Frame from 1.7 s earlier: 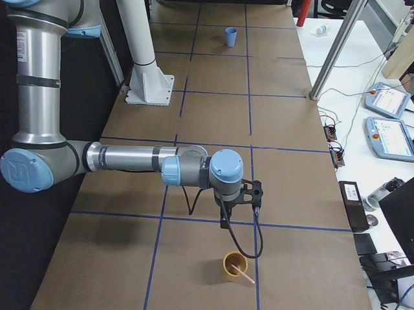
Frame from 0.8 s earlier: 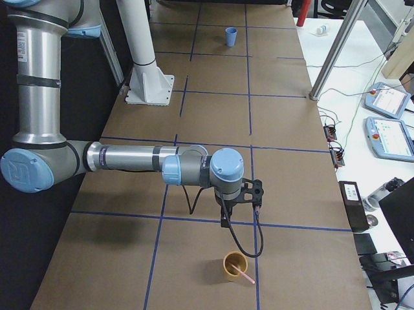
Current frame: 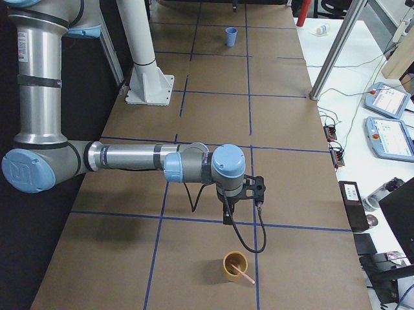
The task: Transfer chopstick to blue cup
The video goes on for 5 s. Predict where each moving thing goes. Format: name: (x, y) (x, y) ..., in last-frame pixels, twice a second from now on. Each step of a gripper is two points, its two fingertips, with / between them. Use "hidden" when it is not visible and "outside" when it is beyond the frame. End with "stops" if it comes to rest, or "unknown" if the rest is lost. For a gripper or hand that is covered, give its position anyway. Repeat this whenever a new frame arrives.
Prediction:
blue cup: (231, 37) (231, 37) (231, 37) (231, 37) (231, 37) (234, 33) (235, 39) (234, 58) (233, 74) (232, 79) (231, 83)
left gripper: (227, 224)/(228, 220) (229, 222)/(229, 218) (230, 220)/(231, 216) (232, 218)/(232, 214) (232, 216)/(232, 212) stops
right gripper: (235, 12)/(235, 10) (234, 19)/(234, 17) (233, 25)/(233, 24) (232, 31)/(232, 29) (232, 31)/(232, 30) (235, 28)/(235, 27) (236, 33)/(236, 32) (235, 52)/(235, 51) (234, 68)/(234, 66) (234, 71)/(234, 69) (233, 75)/(233, 73)

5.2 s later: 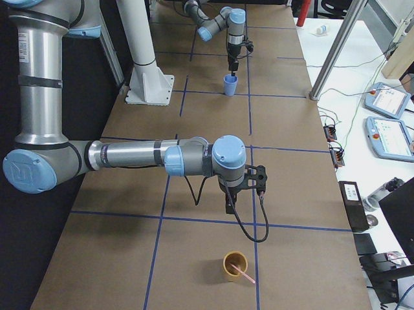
pink chopstick: (243, 273) (243, 273) (243, 273) (243, 273) (243, 273) (243, 273) (243, 273) (244, 268) (247, 258) (250, 248) (261, 217)
left gripper: (230, 214)/(230, 209) (227, 241)/(229, 236) (225, 268)/(227, 263) (229, 288)/(231, 282) (237, 295)/(240, 288) (243, 292)/(245, 286) (247, 288)/(249, 284) (250, 281)/(251, 277) (252, 271)/(253, 268) (254, 262)/(255, 258) (271, 220)/(271, 217)
right gripper: (233, 76)/(233, 74) (236, 61)/(236, 58) (240, 45)/(240, 42) (242, 37)/(242, 34) stops

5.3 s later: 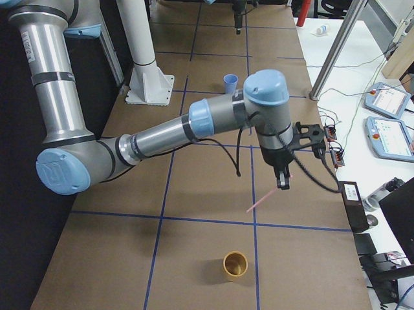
pink chopstick: (269, 194) (264, 151) (259, 109) (255, 66) (248, 64) (241, 64) (239, 68) (237, 75) stops
left gripper: (285, 189)/(283, 187) (277, 146)/(276, 144) (270, 103)/(269, 101) (263, 59)/(261, 57) (256, 54)/(255, 53) (249, 52)/(248, 51) (242, 55)/(240, 54) (234, 60)/(232, 58) (244, 77)/(243, 75) (250, 106)/(249, 104) (245, 159)/(245, 155)

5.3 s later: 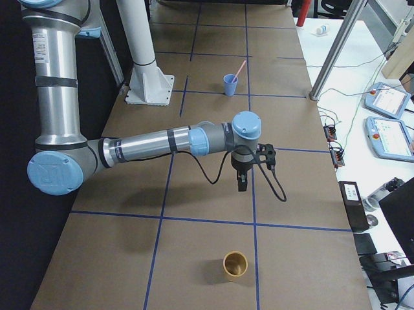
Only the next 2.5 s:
left gripper: (243, 191)/(243, 187) (237, 202)/(237, 198) (231, 214)/(231, 209) (228, 220)/(228, 215) stops

